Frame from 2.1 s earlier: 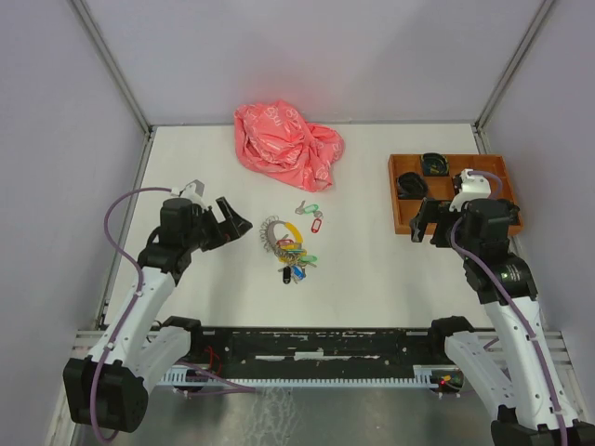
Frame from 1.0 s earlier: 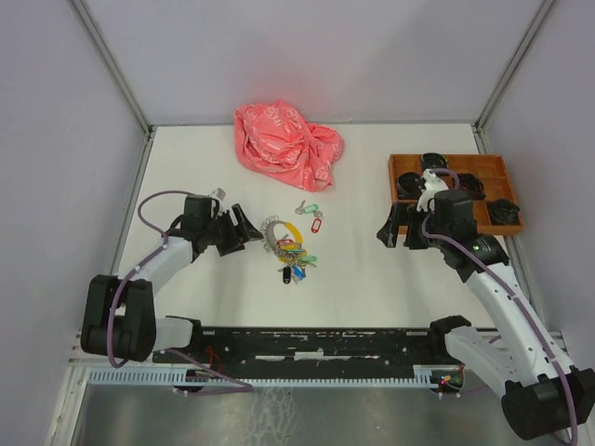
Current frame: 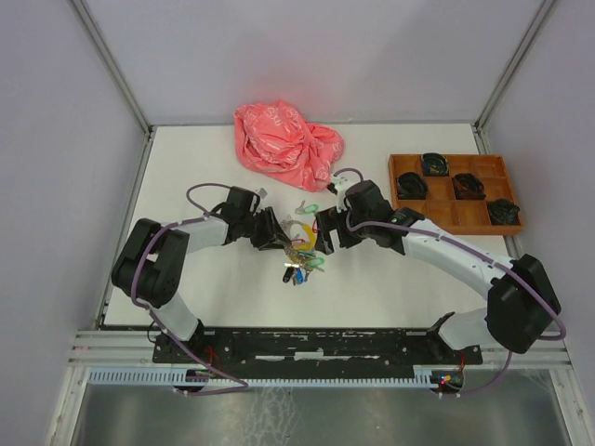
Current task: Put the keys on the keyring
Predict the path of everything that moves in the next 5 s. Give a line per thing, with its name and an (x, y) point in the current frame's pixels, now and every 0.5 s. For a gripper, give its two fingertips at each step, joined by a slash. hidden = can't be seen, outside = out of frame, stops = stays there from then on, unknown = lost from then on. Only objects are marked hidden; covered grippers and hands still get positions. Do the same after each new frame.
large keyring with tagged keys: (300, 249) (308, 253) (309, 252) (309, 252) (309, 254) (311, 258) (315, 259) (320, 257) (321, 257) (318, 257) (316, 257)
robot's right gripper: (317, 246)/(342, 235) (314, 246)/(333, 238) (316, 234)/(326, 230) (318, 239)/(328, 235) (323, 237)/(324, 237) (325, 247)/(325, 247) (319, 243)/(319, 243) (322, 242)/(329, 241) (312, 241)/(327, 237) (304, 244)/(318, 240) (301, 245)/(306, 244)

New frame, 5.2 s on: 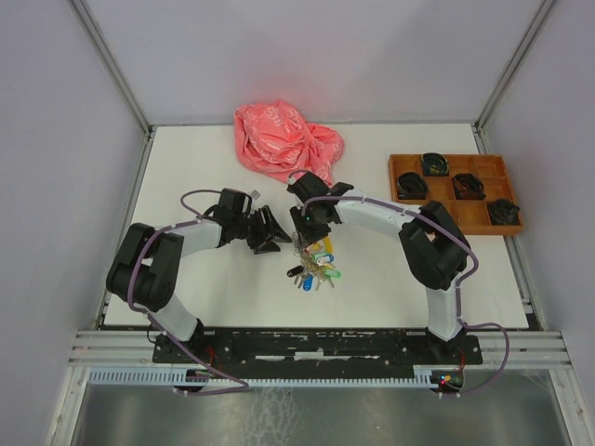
large keyring with tagged keys: (315, 257) (315, 257) (315, 256) (315, 254) (314, 248) (312, 236) (313, 234) (310, 240) (307, 240) (306, 226) (304, 219)
robot's left gripper: (280, 249)/(291, 241) (290, 247)/(300, 241) (296, 245)/(300, 242) (302, 240)/(302, 240) (301, 232)/(301, 232) (305, 218)/(305, 218) (306, 215)/(306, 215) (307, 222)/(307, 222) (294, 215)/(300, 222) (277, 213)/(292, 218) (280, 217)/(293, 217)
robot's right gripper: (302, 245)/(308, 243) (327, 236)/(339, 233) (324, 232)/(337, 230) (322, 236)/(334, 234) (332, 228)/(344, 225) (329, 217)/(345, 212) (321, 218)/(332, 211) (318, 223)/(322, 219) (321, 234)/(321, 234) (317, 216)/(317, 216) (316, 212)/(316, 212)

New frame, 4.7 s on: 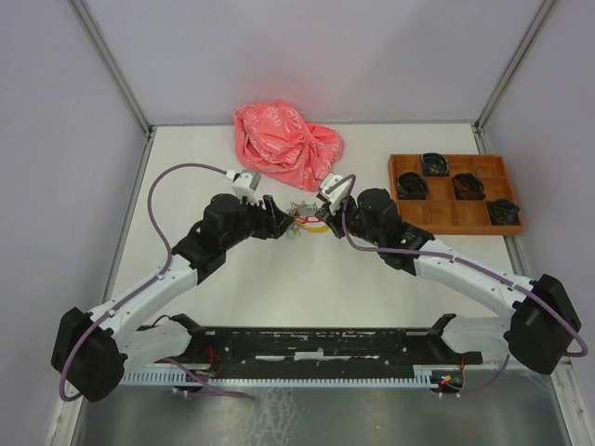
large keyring with tagged keys: (306, 220) (303, 218) (301, 219) (299, 220) (297, 223) (295, 228) (292, 234) (292, 238) stops
robot's left gripper: (278, 216)/(293, 218) (280, 213)/(289, 212) (265, 214)/(271, 210) (281, 210)/(288, 204) (286, 212)/(291, 207) (287, 213)/(292, 208) (289, 213)/(293, 209) (288, 224)/(292, 219) (283, 228)/(290, 223) (288, 227)/(291, 225) (291, 224)/(291, 224)
robot's right gripper: (317, 212)/(317, 212) (314, 212)/(314, 212) (316, 217)/(316, 217) (312, 214)/(312, 214) (310, 217)/(310, 217) (309, 219)/(309, 219) (305, 226)/(305, 226) (309, 233)/(309, 233) stops

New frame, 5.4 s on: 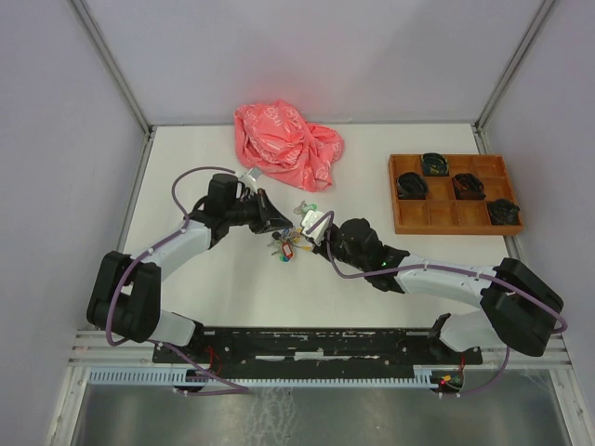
large keyring with tagged keys: (291, 242) (292, 242) (294, 242) (303, 247) (310, 254) (311, 260) (314, 265) (315, 266) (315, 266) (314, 264) (312, 258)
robot's left gripper: (292, 225)/(292, 225) (291, 229)/(292, 228) (294, 226)/(294, 226) (302, 224)/(302, 224) (299, 250)/(299, 250) (304, 257)/(304, 257) (306, 263)/(306, 263) (306, 261)/(306, 261) (307, 260)/(307, 260) (307, 257)/(307, 257) (294, 240)/(301, 251)
robot's right gripper: (307, 235)/(307, 235) (307, 235)/(307, 235) (311, 236)/(312, 234) (325, 248)/(340, 227) (328, 259)/(346, 238) (321, 261)/(334, 243) (314, 264)/(318, 245) (311, 263)/(311, 245) (308, 262)/(307, 253) (307, 259)/(307, 259) (310, 251)/(310, 251)

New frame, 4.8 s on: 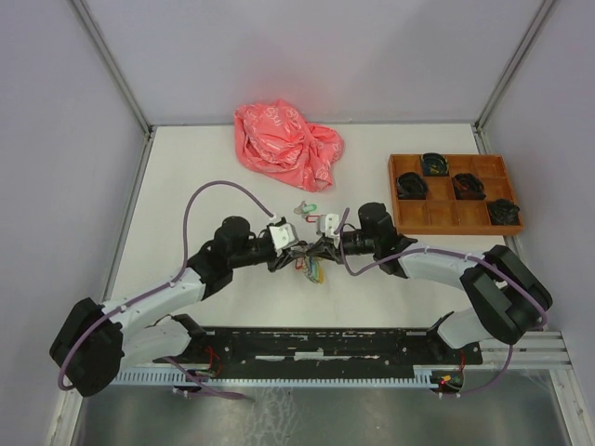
large keyring with tagged keys: (311, 261) (314, 255) (311, 260) (315, 270) (316, 271) stops
robot's left gripper: (301, 245)/(304, 253) (281, 233)/(292, 240) (285, 243)/(295, 245) (278, 253)/(289, 252) (282, 258)/(290, 258) (284, 263)/(290, 263) (287, 265)/(292, 265) stops
robot's right gripper: (306, 253)/(306, 253) (311, 245)/(311, 245) (304, 252)/(304, 252) (307, 267)/(307, 265) (306, 261)/(309, 255) (308, 259)/(310, 258) (306, 257)/(308, 256) (303, 255)/(305, 255) (304, 259)/(306, 258) stops

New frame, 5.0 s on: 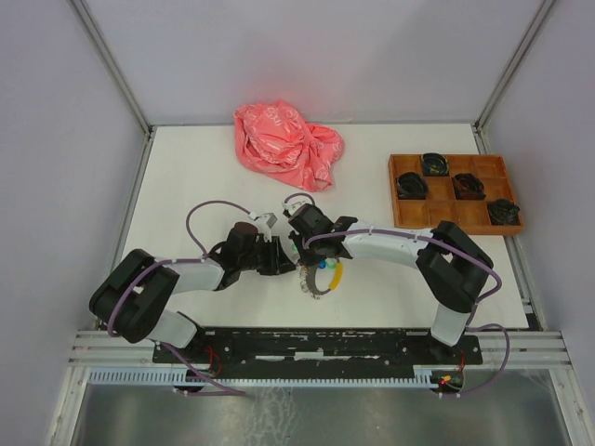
large keyring with tagged keys: (319, 272) (319, 272) (319, 272) (318, 271) (314, 265) (311, 253) (310, 242) (313, 234) stops
robot's left gripper: (290, 267)/(295, 267) (291, 267)/(295, 267) (291, 267)/(295, 267) (291, 266)/(295, 267) (292, 256)/(297, 256) (292, 236)/(297, 237) (296, 222)/(300, 223) (306, 241)/(310, 242) (292, 231)/(296, 234) (291, 216)/(296, 219) (299, 222)/(303, 224)
robot's right gripper: (304, 261)/(306, 260) (305, 260)/(306, 259) (305, 262)/(307, 261) (306, 262)/(306, 262) (303, 258)/(303, 258) (307, 237)/(307, 237) (304, 226)/(304, 226) (305, 222)/(305, 222) (308, 215)/(308, 215) (306, 221)/(306, 221) (306, 220)/(306, 220)

